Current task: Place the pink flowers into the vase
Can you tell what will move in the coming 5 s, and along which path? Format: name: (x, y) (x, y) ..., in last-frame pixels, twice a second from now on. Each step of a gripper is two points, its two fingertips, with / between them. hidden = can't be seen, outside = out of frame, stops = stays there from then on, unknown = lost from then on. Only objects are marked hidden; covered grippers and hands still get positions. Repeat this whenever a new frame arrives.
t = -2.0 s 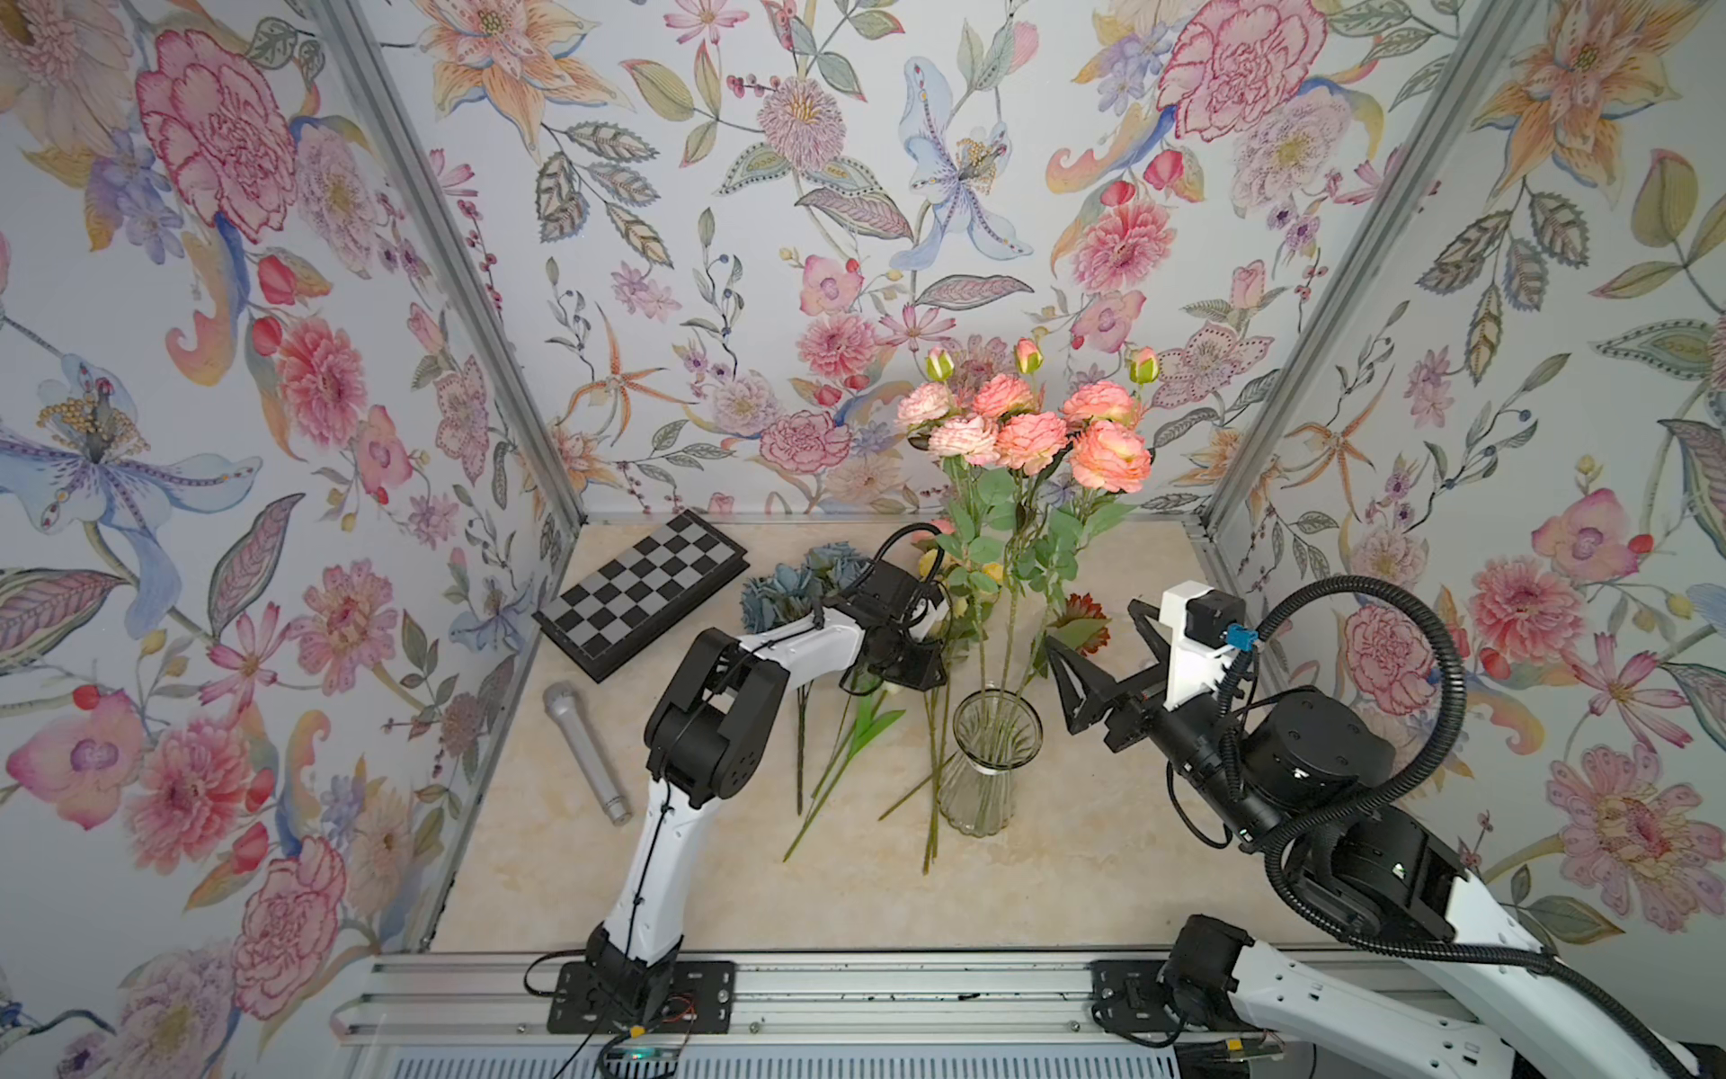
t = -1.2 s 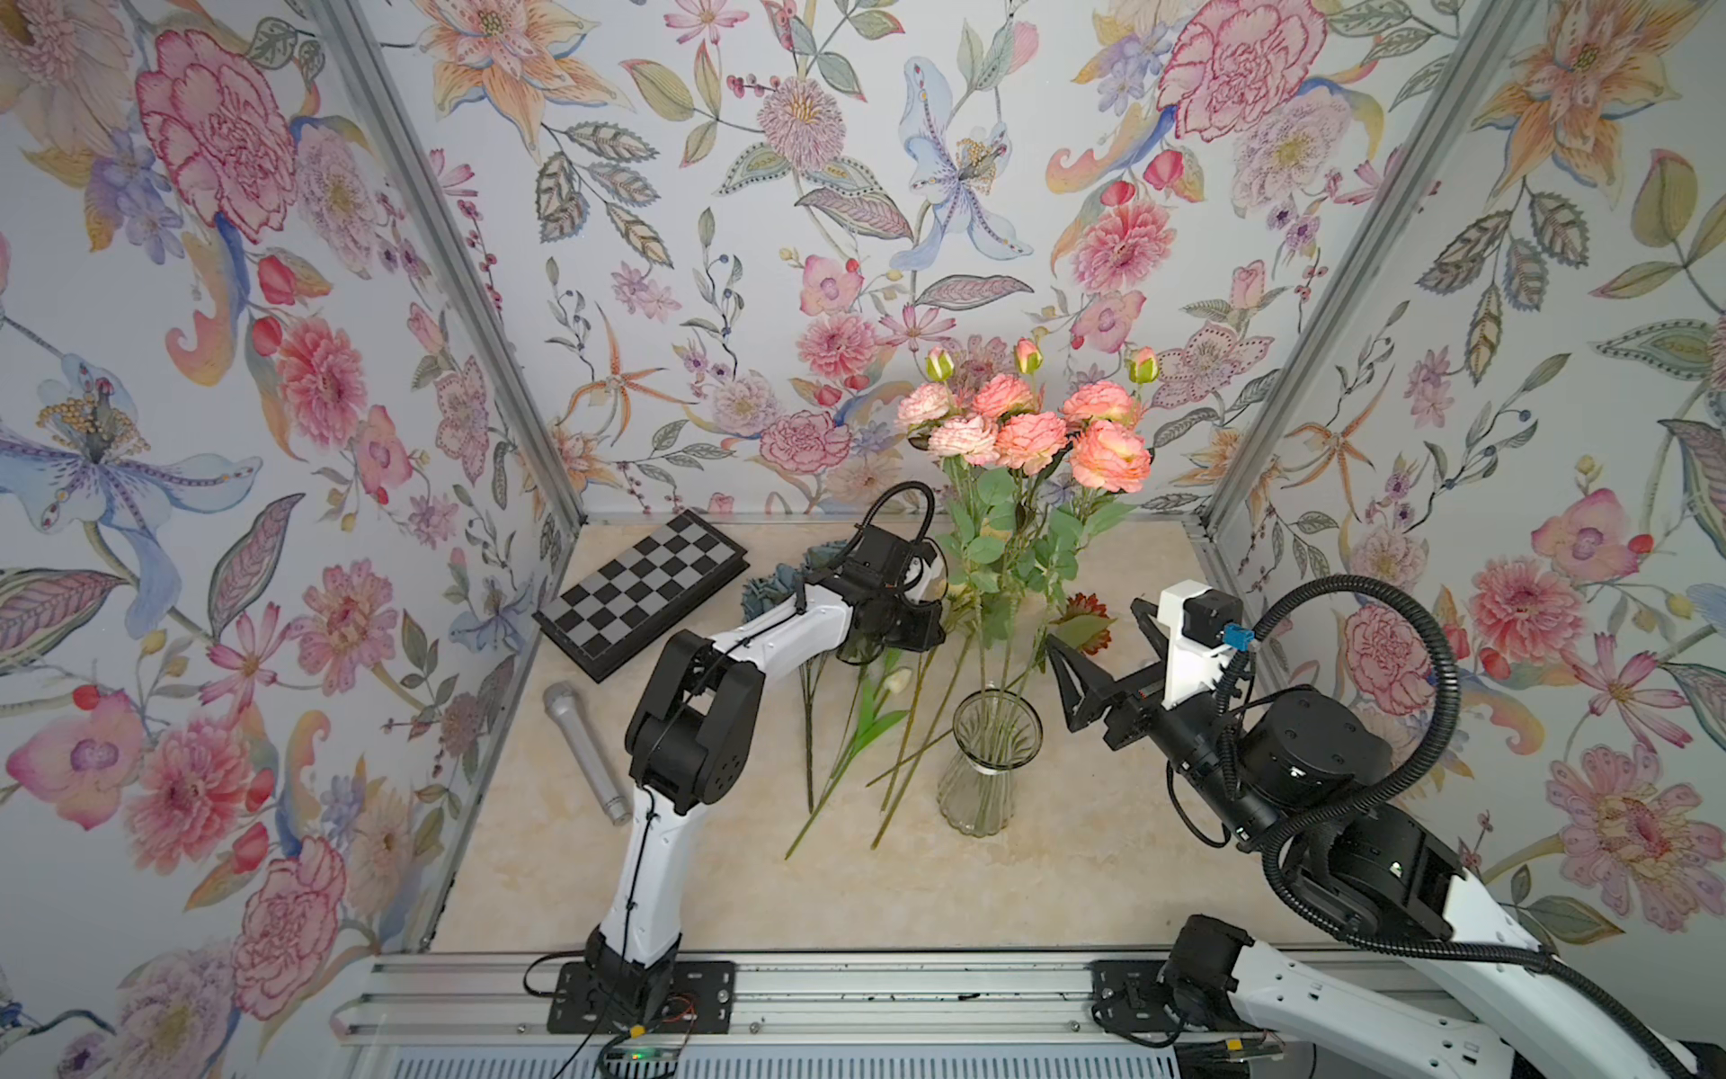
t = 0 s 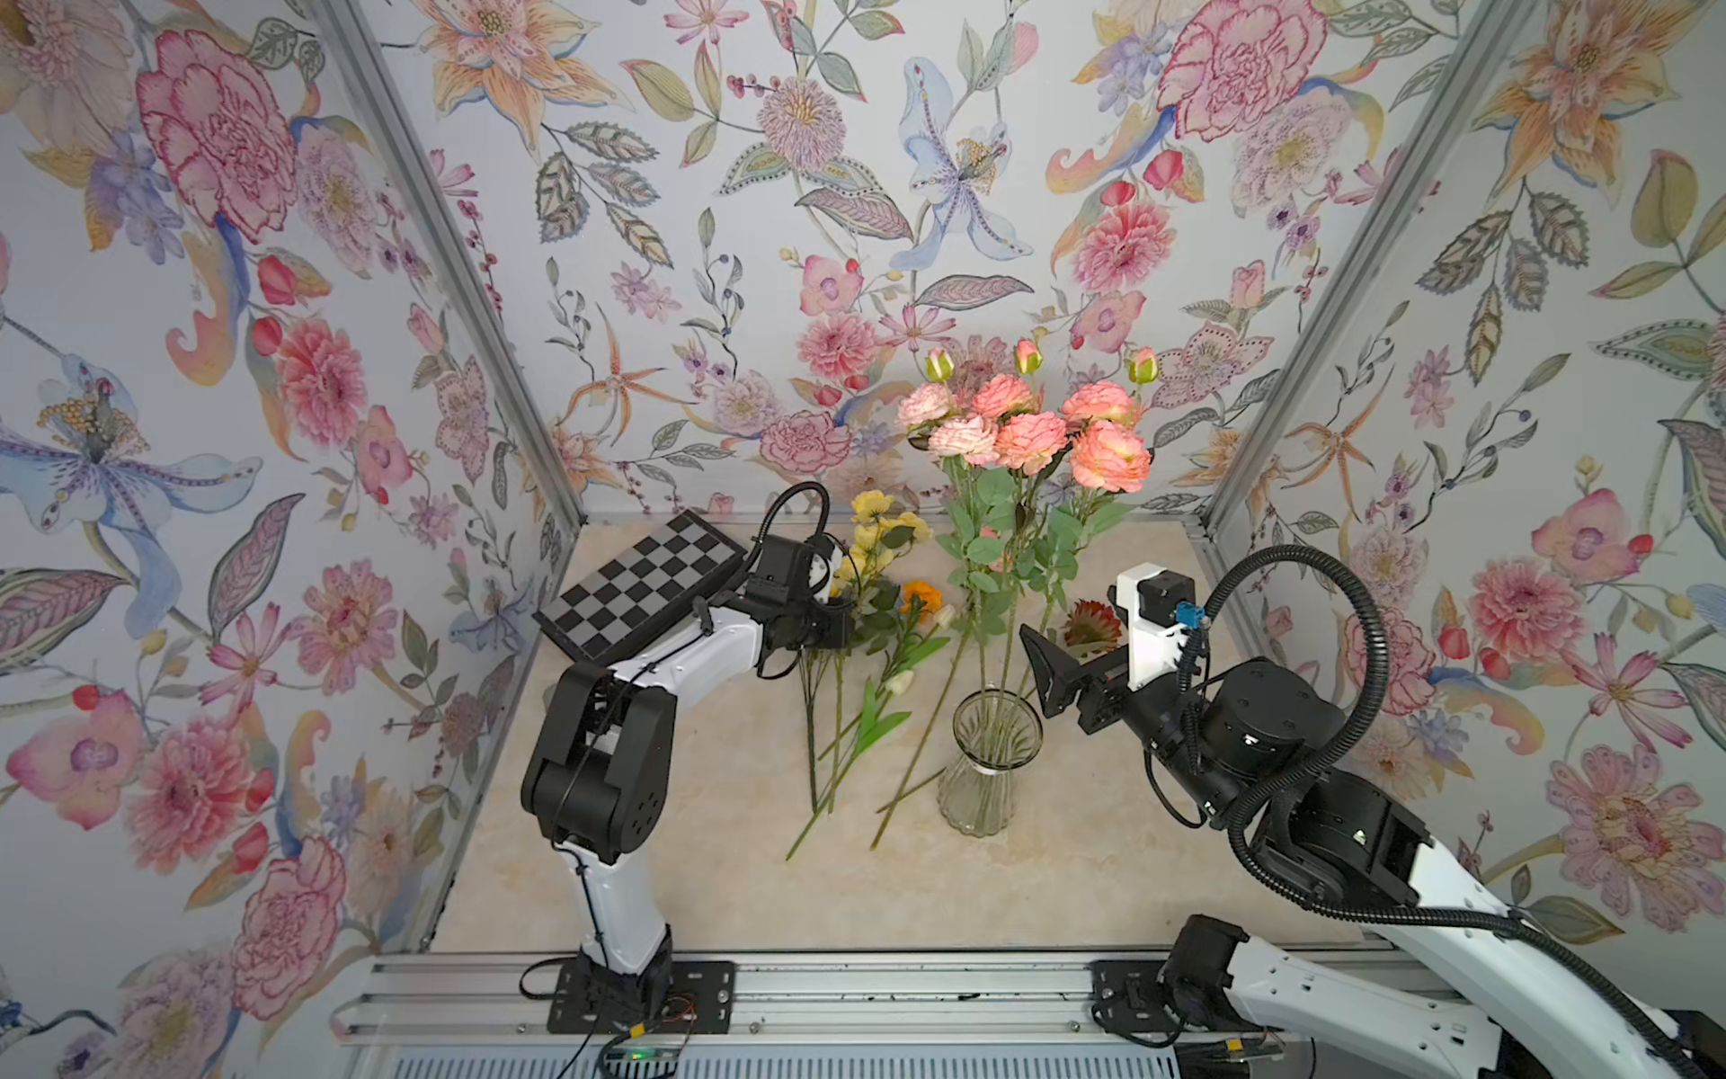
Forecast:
yellow flower stem: (860, 623) (875, 645) (887, 656) stops
robot's left gripper: (848, 624)/(852, 624) (826, 634)/(870, 637) (838, 547)/(891, 551) (898, 540)/(927, 545) (937, 567)/(956, 572) (941, 587)/(961, 592) (959, 600)/(983, 610) (959, 612)/(986, 625) stops

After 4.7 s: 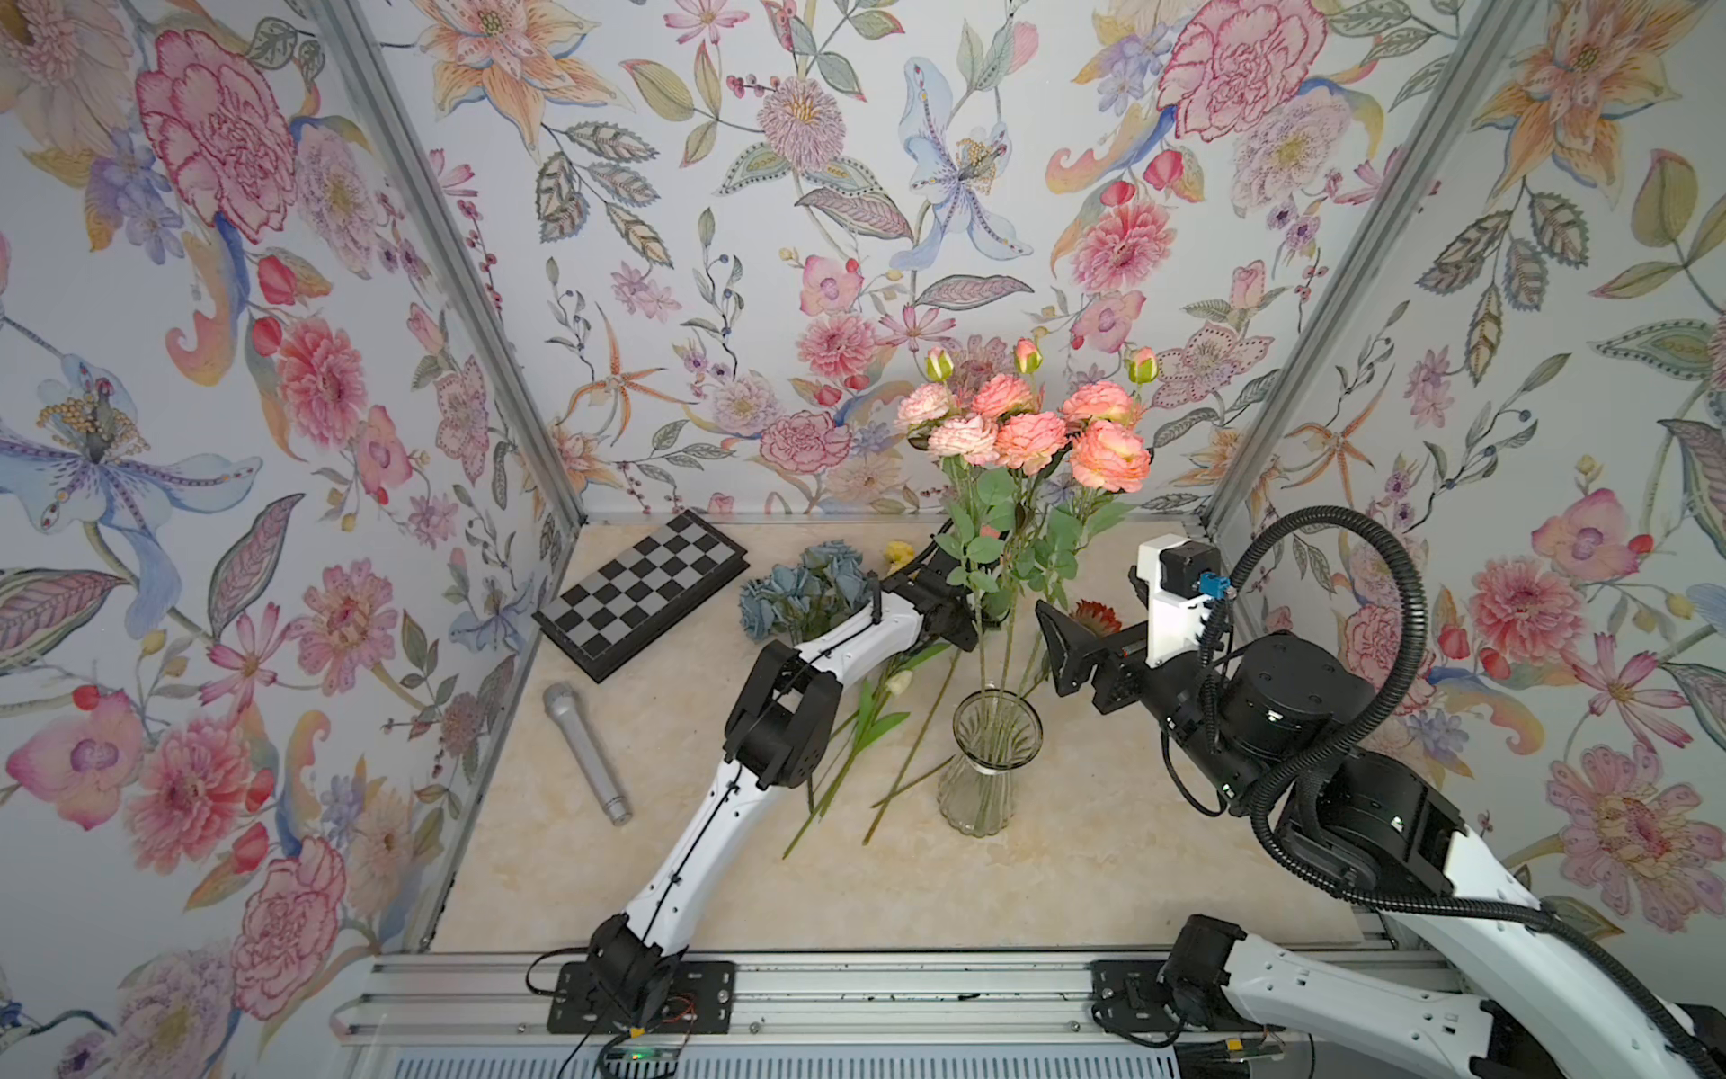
pink rose stem with two blooms: (957, 664) (943, 625) (932, 567) (903, 511) (825, 460) (774, 422) (822, 422) (820, 394) (858, 388) (915, 379) (1099, 375)
robot's left gripper: (968, 621)/(980, 627) (975, 592)/(984, 595) (949, 538)/(955, 539) (915, 455)/(919, 455) (832, 445)/(836, 445) (780, 409)/(784, 410) (824, 459)/(827, 462) (823, 462)/(825, 465) (834, 473)/(835, 477) (814, 442)/(834, 521) (782, 452)/(824, 503)
robot's right gripper: (1039, 604)/(1128, 573) (1046, 605)/(1135, 572) (1049, 607)/(1138, 572) (1030, 612)/(1117, 570) (1004, 599)/(1087, 549) (911, 541)/(987, 484) (822, 477)/(864, 439) (803, 461)/(834, 427) (806, 447)/(813, 439) (834, 444)/(837, 441) (1053, 412)/(1056, 408)

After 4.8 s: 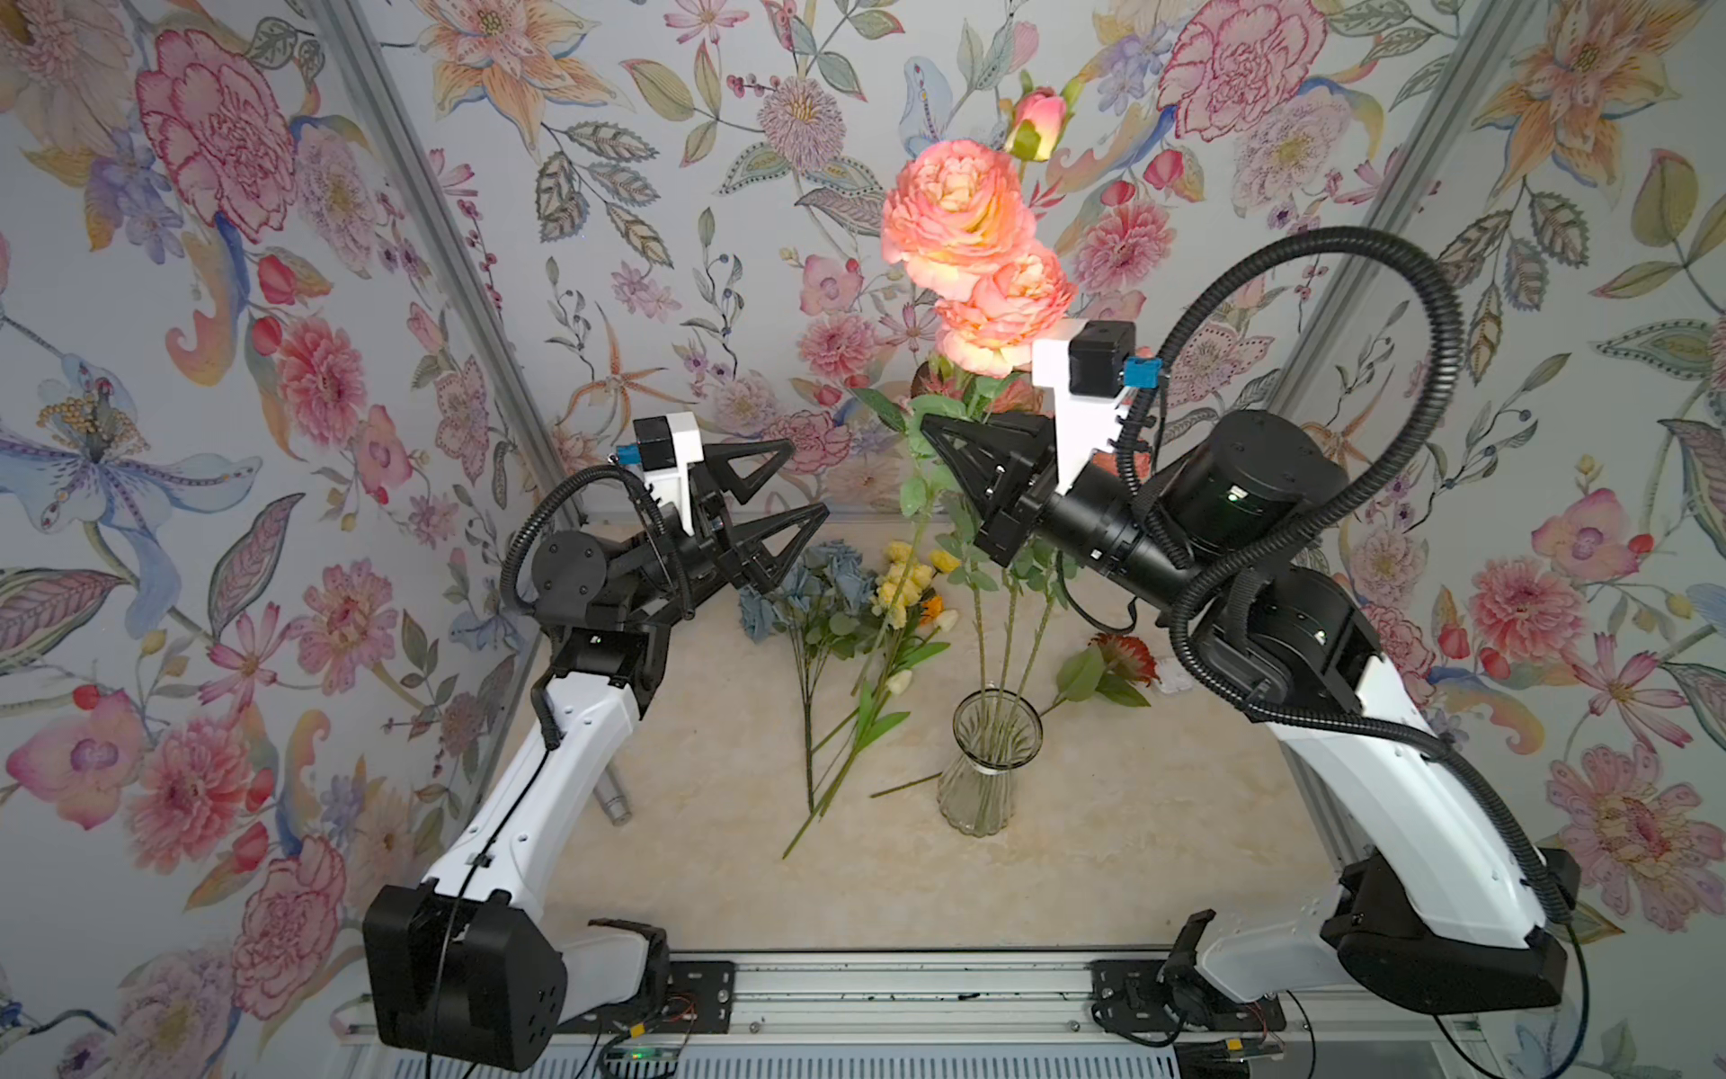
pink rose stem with two blooms: (957, 367) (1261, 383) (1308, 421) (1033, 537) (949, 569) (909, 561) stops
robot's left gripper: (791, 446)/(823, 507) (778, 458)/(824, 501) (777, 476)/(825, 508) (773, 485)/(824, 514) (772, 489)/(823, 518) (761, 494)/(817, 517) (688, 516)/(762, 523) (655, 580)/(725, 581) (636, 636)/(705, 637) (613, 673)/(686, 671) (614, 672)/(686, 670)
robot's right gripper: (925, 422)/(928, 418) (1185, 427)/(1189, 424) (1198, 491)/(1201, 489) (1007, 566)/(1011, 563) (956, 586)/(975, 570) (977, 580)/(1021, 545) (1124, 578)/(1220, 538) (1131, 659)/(1225, 648) (1158, 690)/(1233, 706) (1132, 694)/(1201, 703) (1095, 676)/(1158, 674)

